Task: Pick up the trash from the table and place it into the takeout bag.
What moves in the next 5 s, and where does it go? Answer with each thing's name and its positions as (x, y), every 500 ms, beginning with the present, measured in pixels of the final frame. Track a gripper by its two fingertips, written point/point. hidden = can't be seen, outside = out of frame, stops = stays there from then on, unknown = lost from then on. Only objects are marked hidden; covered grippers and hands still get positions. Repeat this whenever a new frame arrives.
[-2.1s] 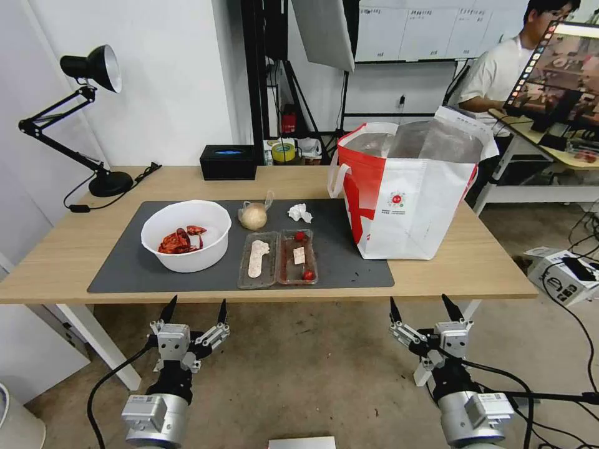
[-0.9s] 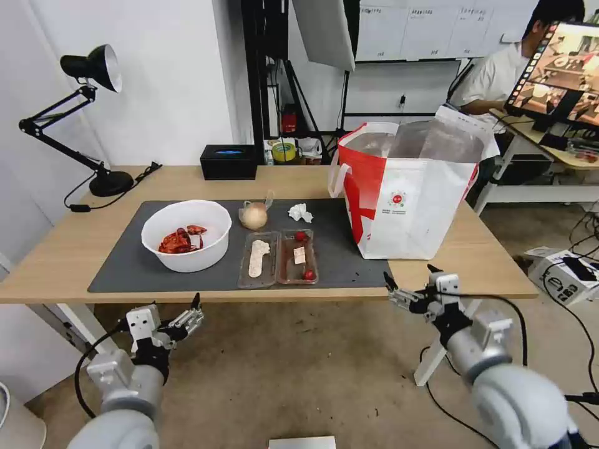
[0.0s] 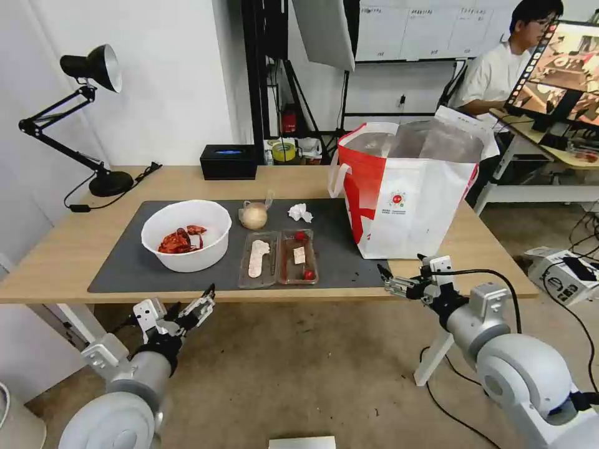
robot's left gripper: (180, 305)/(215, 284) (207, 302)/(229, 275) (214, 299)/(232, 270) (222, 300)/(240, 271) (238, 296)/(256, 268) (252, 296)/(270, 269) (261, 295)/(279, 268) (267, 294)/(285, 268) (267, 290)/(285, 264) (264, 287)/(281, 260) (259, 272)/(274, 245)

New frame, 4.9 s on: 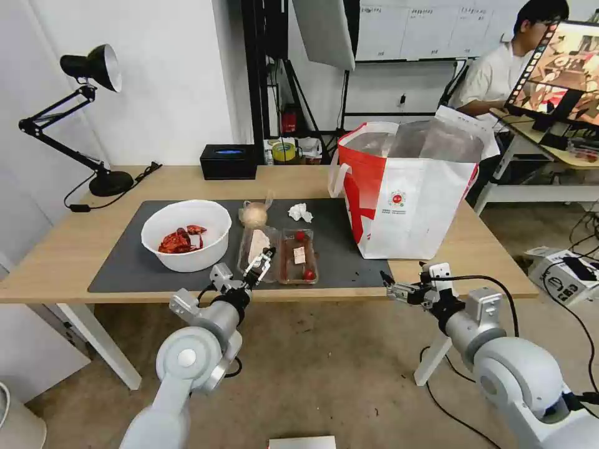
clear plastic clamshell box: (278, 256) (285, 253) (291, 253) (294, 254) stops
robot's left gripper: (259, 276)/(275, 248) (256, 255)/(269, 227) (264, 252)/(278, 224) (282, 251)/(299, 225) (281, 248)/(307, 233) (280, 233)/(297, 235) (291, 241)/(291, 241) (295, 251)/(295, 251) (294, 258)/(294, 258) (291, 262)/(292, 262) (291, 265)/(291, 266)
robot's right gripper: (422, 265)/(382, 274) (421, 264)/(381, 273) (421, 265)/(381, 274) (423, 263)/(383, 273) (424, 264)/(384, 273) (422, 263)/(382, 272) (423, 263)/(383, 271) (413, 258)/(375, 261) (388, 264)/(356, 257) (363, 259)/(335, 248) (344, 253)/(318, 240)

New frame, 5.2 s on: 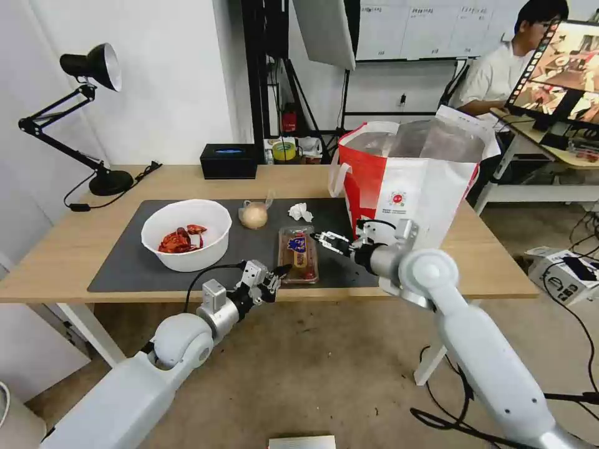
clear plastic clamshell box: (298, 255) (298, 255) (298, 255) (296, 256) (294, 256) (290, 257) (289, 250) (292, 232) (323, 148) (387, 103) (394, 115)
robot's left gripper: (291, 266)/(291, 266) (288, 266)/(288, 266) (290, 264)/(290, 265) (290, 264)/(291, 264) (289, 262)/(289, 262) (286, 260)/(286, 260) (274, 260)/(274, 261) (250, 264)/(250, 264) (228, 271)/(239, 276) (217, 268)/(247, 279) (215, 267)/(250, 281)
robot's right gripper: (339, 251)/(312, 236) (323, 247)/(297, 230) (312, 254)/(285, 237) (304, 257)/(277, 241) (300, 259)/(279, 247) (295, 261)/(289, 258) (291, 256)/(291, 256) (295, 233)/(294, 232) (324, 139)/(323, 138) (404, 89)/(404, 89) (413, 105)/(413, 104)

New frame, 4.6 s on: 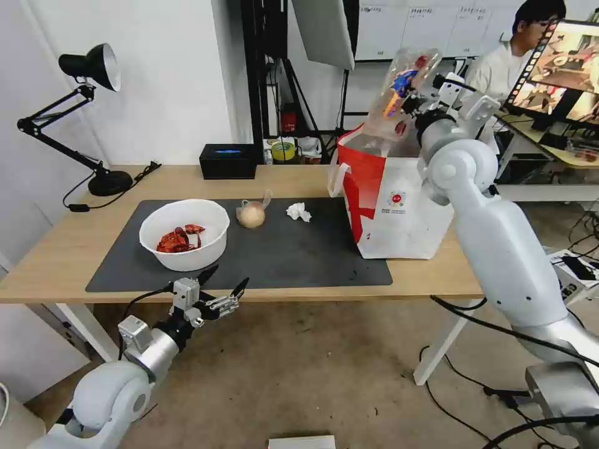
clear plastic clamshell box: (401, 96) (393, 119) (388, 133) hidden hidden hidden hidden hidden hidden hidden hidden
robot's left gripper: (214, 268)/(249, 281) (215, 267)/(251, 281) (216, 266)/(252, 281) (214, 265)/(250, 280) (207, 262)/(243, 276) (194, 272)/(232, 284) (176, 291)/(216, 298) (177, 299)/(218, 306) (178, 299)/(218, 307) (188, 292)/(227, 301) (188, 295)/(227, 303)
robot's right gripper: (412, 86)/(412, 86) (411, 109)/(411, 108) (405, 131)/(392, 120) (409, 120)/(380, 99) (389, 126)/(350, 135) (403, 230)/(365, 245) (403, 275)/(365, 284) (402, 280)/(364, 289) (399, 280)/(361, 289) (380, 252)/(342, 263) (333, 221)/(299, 231)

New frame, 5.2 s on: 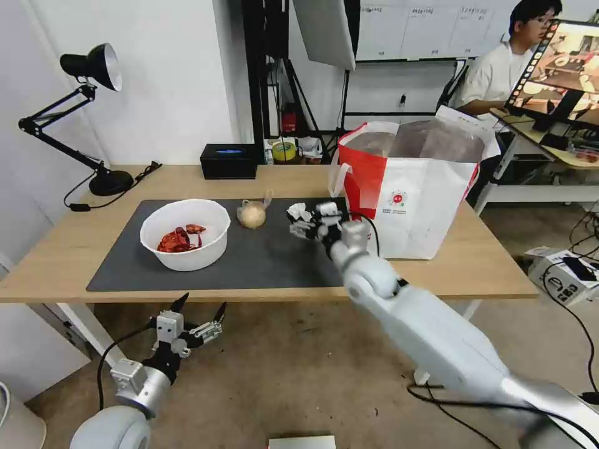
crumpled white tissue: (299, 212) (299, 212) (299, 212) (298, 212) (304, 209) (311, 206) (324, 196) (364, 159) (404, 122) (408, 127) hidden
robot's right gripper: (322, 207)/(289, 216) (321, 200)/(289, 203) (316, 202)/(286, 204) (314, 214)/(287, 215) (309, 217)/(298, 217) (305, 216)/(305, 216) (313, 200)/(313, 200) (361, 136)/(360, 136) (397, 126)/(396, 126) (413, 130)/(390, 130) (426, 136)/(385, 143)

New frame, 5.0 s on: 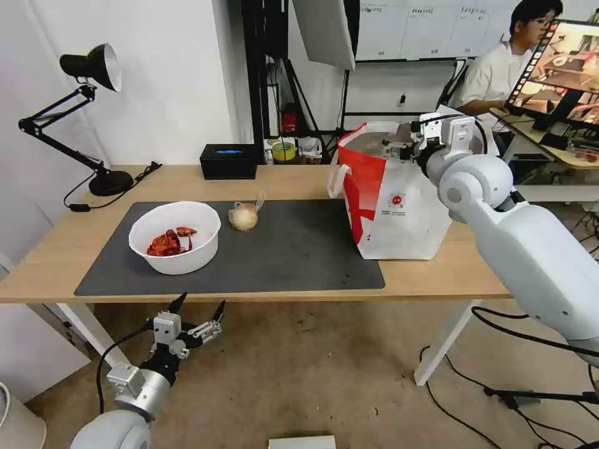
robot's left gripper: (184, 295)/(224, 303) (184, 294)/(224, 302) (182, 290)/(223, 297) (179, 287)/(220, 294) (165, 294)/(208, 299) (161, 300)/(204, 306) (162, 303)/(205, 310) (163, 303)/(206, 309) (168, 299)/(210, 306) (162, 300)/(204, 306) (155, 303)/(198, 309)
robot's right gripper: (426, 136)/(385, 143) (428, 136)/(387, 145) (424, 128)/(382, 133) (415, 138)/(371, 139) (402, 224)/(360, 228) (407, 279)/(365, 282) (400, 289)/(359, 293) (398, 284)/(357, 289) (371, 253)/(335, 263) (318, 207)/(286, 220) (283, 195)/(253, 203)

